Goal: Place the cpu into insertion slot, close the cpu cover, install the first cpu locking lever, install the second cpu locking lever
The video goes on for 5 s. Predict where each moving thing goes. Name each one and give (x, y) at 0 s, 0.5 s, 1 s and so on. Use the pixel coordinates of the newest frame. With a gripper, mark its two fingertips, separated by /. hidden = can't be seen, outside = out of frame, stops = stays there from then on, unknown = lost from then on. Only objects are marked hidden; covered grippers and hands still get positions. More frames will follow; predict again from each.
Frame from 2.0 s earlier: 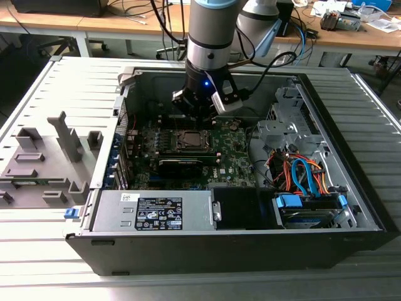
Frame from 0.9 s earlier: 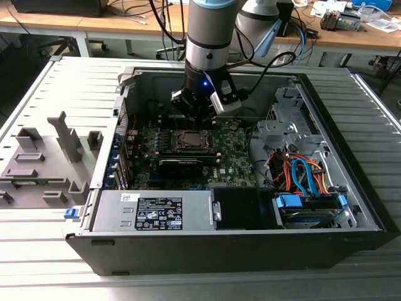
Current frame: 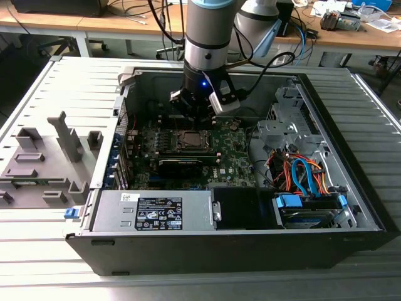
gripper: (197, 128)/(196, 128) (196, 128)/(196, 128) (196, 128)/(195, 128) (193, 128)/(193, 128) (193, 128)/(193, 128) (193, 128)/(192, 128) (192, 128)/(192, 128) (190, 128)/(190, 128) (190, 128)/(190, 128) stops

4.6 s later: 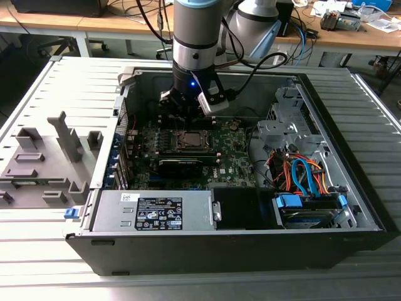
gripper: (189, 128)/(189, 128) (187, 128)/(187, 128) (186, 128)/(186, 128) (185, 128)/(184, 128) (184, 128)/(184, 128) (183, 128)/(183, 128) (183, 128)/(183, 128) stops

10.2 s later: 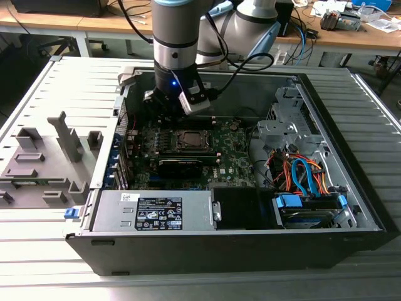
gripper: (174, 127)/(174, 127) (173, 127)/(173, 127) (172, 127)/(172, 127) (171, 127)/(171, 127) (171, 125)/(171, 125) (170, 123)/(170, 123) (169, 120)/(168, 120) (168, 118)/(168, 118) (168, 117)/(168, 117) stops

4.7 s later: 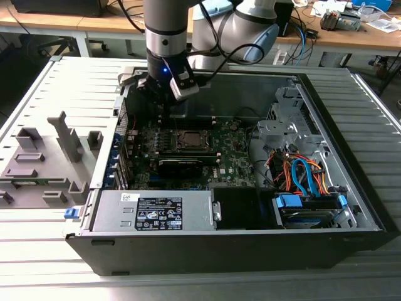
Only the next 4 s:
gripper: (167, 116)/(167, 116) (168, 114)/(167, 114) (168, 114)/(167, 114) (170, 114)/(169, 114) (171, 114)/(171, 114) (173, 114)/(172, 114) (174, 114)/(174, 114) stops

